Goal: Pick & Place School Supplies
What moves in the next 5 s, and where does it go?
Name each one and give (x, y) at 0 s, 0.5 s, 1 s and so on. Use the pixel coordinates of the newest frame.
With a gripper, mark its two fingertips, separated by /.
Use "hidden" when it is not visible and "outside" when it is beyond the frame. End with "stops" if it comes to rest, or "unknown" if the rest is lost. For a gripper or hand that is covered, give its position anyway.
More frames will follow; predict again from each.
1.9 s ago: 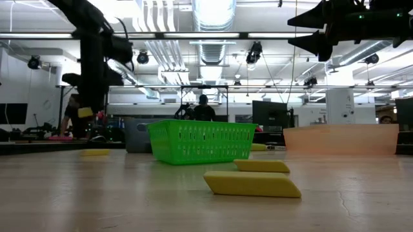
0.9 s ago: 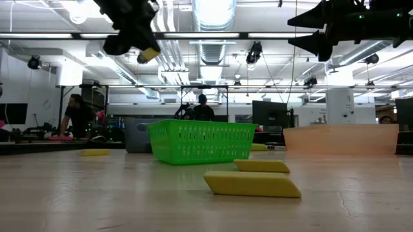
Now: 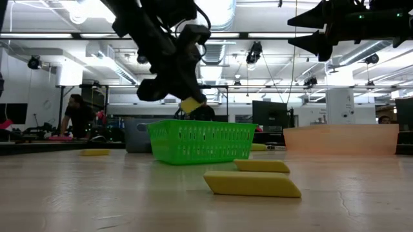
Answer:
yellow eraser: (190, 104) (191, 126) (192, 148) (192, 154) stops
robot's left gripper: (195, 101)/(198, 98) (189, 123)/(193, 120) (188, 124)/(193, 120) (200, 106)/(208, 97) (206, 68)/(213, 58) (203, 65)/(209, 56) (203, 65)/(209, 56) (188, 62)/(193, 54) (142, 76)/(149, 71) (103, 96)/(112, 96) (87, 128)/(93, 129)

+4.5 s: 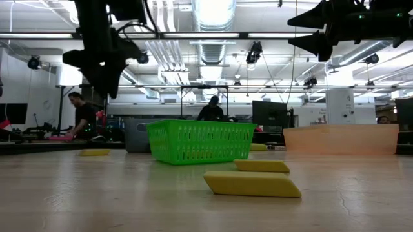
yellow eraser: (95, 152) (95, 152) (95, 152) (98, 150) (105, 144) (112, 139) (143, 94) (182, 47) (199, 62) (205, 111) (201, 146)
robot's left gripper: (103, 96)/(112, 96) (87, 128)/(93, 129) (94, 142)/(100, 142) (89, 152)/(95, 152) (90, 153)/(94, 152) (103, 143)/(107, 142) (136, 90)/(140, 87) (175, 39)/(178, 32) (194, 62)/(199, 55) (195, 109)/(202, 104) (190, 130)/(197, 125)

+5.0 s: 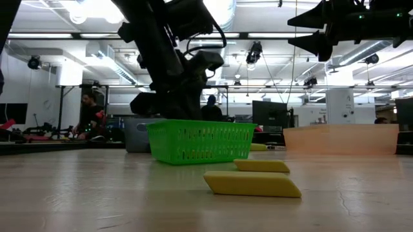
robot's left gripper: (190, 130)/(197, 125) (189, 130)/(197, 126) (188, 131)/(198, 125) (194, 120)/(206, 112) (211, 53)/(219, 43) (213, 31)/(220, 22) (212, 16)/outside (230, 20)/(229, 2) (266, 90)/(270, 86) (268, 131)/(278, 128) (255, 149)/(262, 150)

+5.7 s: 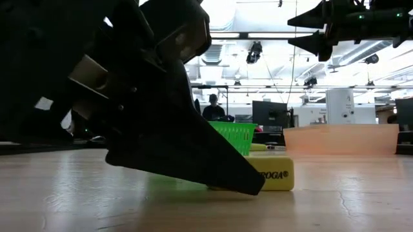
yellow eraser: (250, 173) (248, 172) (243, 171) (218, 107) (195, 74) (187, 103) (184, 126) (184, 148) (187, 150) stops
robot's left gripper: (248, 167)/(254, 171) (245, 173)/(250, 176) (245, 171)/(247, 173) (221, 68)/(223, 64) (191, 78)/(194, 75) (183, 106)/(186, 104) (182, 122)/(185, 120) (186, 132)/(191, 130) (195, 120)/(205, 113) (240, 21)/(248, 8) (230, 22)/(242, 11)

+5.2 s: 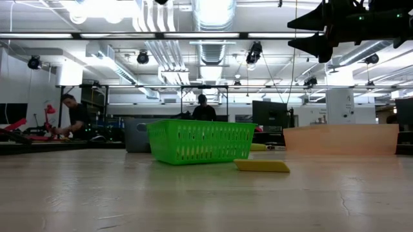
robot's right gripper: (287, 26)/(287, 43) (287, 26)/(287, 44) (287, 27)/(287, 44) (287, 27)/(287, 45) (287, 27)/(287, 45) (287, 27)/(287, 45) (293, 15)/(286, 39) (285, 24)/(279, 49) (285, 49)/(282, 72) (268, 85)/(266, 107) (262, 122)/(258, 134)

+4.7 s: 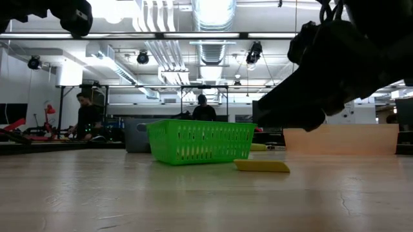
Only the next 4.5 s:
yellow eraser: (261, 166) (261, 166) (261, 166) (261, 166) (261, 166) (260, 165) (260, 159) (257, 140) (232, 91) (219, 103)
robot's right gripper: (257, 105)/(256, 124) (270, 135)/(262, 143) (283, 155)/(268, 159) (270, 161)/(262, 163) (268, 165)/(265, 167) (271, 169)/(267, 169) (271, 170)/(269, 170) (259, 131)/(257, 132) (233, 79)/(234, 82) (219, 106)/(220, 109)

